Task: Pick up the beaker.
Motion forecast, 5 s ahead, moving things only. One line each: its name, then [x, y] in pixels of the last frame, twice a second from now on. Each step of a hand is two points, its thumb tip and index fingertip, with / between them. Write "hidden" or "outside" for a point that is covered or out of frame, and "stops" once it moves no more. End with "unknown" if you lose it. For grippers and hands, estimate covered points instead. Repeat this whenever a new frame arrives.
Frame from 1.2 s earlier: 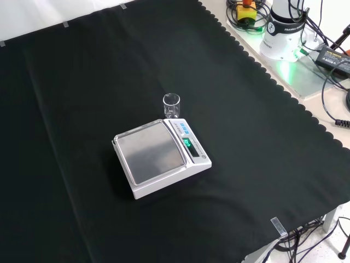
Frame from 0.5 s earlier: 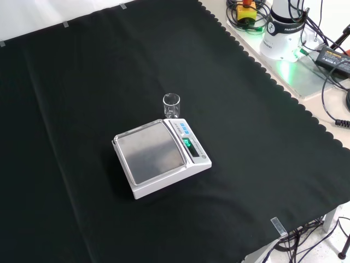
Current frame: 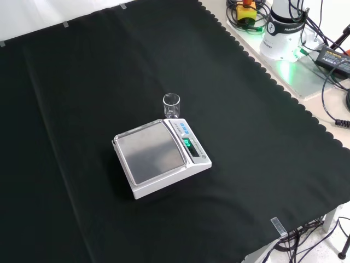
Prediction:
white and black robot hand: outside [193, 5]/[150, 0] [186, 34]/[141, 17] [177, 50]/[134, 31] [174, 62]/[133, 44] [175, 73]/[135, 56] [177, 82]/[137, 67] [180, 92]/[141, 81] [182, 101]/[143, 93] [185, 111]/[147, 105] [186, 111]/[147, 106]

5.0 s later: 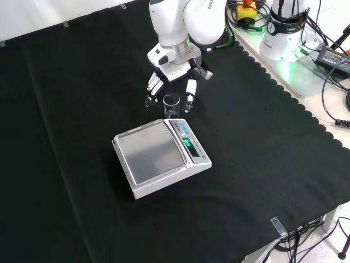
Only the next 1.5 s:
white and black robot hand: [186, 111]/[147, 106] [183, 110]/[153, 105] [183, 109]/[158, 103] [184, 107]/[160, 100]

